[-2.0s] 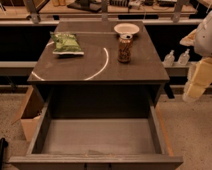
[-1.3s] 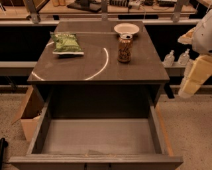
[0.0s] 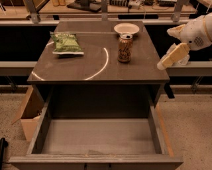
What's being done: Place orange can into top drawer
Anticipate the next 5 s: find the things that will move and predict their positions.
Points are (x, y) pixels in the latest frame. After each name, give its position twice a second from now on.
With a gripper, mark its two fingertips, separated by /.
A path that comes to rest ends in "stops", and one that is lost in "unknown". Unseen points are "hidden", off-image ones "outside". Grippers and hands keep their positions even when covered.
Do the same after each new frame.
orange soda can: (125, 48) (125, 48) (125, 48) (125, 48) (125, 48) (129, 45) (137, 42) (137, 42) (132, 43) (124, 50) (118, 67)
white robot gripper with yellow fingers: (160, 67)/(168, 32) (152, 64)/(162, 33) (142, 58)/(154, 32) (131, 54)/(142, 31) (120, 51)/(129, 34) (122, 46)/(131, 33) (131, 41)/(136, 30) (131, 41)/(137, 30) (125, 42)/(132, 31) (116, 49)/(124, 37) (110, 68)/(117, 54)

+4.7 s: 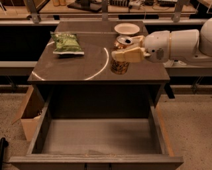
orange soda can: (122, 55) (117, 74) (115, 83) (113, 90) (107, 103) (106, 110) (104, 117) (103, 122) stops
white robot gripper with yellow fingers: (113, 55)/(121, 41) (109, 74)/(116, 60) (107, 84)/(114, 68) (104, 91)/(111, 75) (99, 105)/(106, 88) (98, 114)/(104, 97) (96, 122)/(102, 105) (95, 127)/(100, 111) stops

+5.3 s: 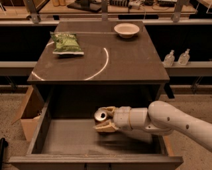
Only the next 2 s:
white robot gripper with yellow fingers: (94, 128)/(99, 109) (98, 138)/(108, 103) (103, 142)/(116, 102) (114, 130)/(123, 103) (126, 113)/(129, 104)

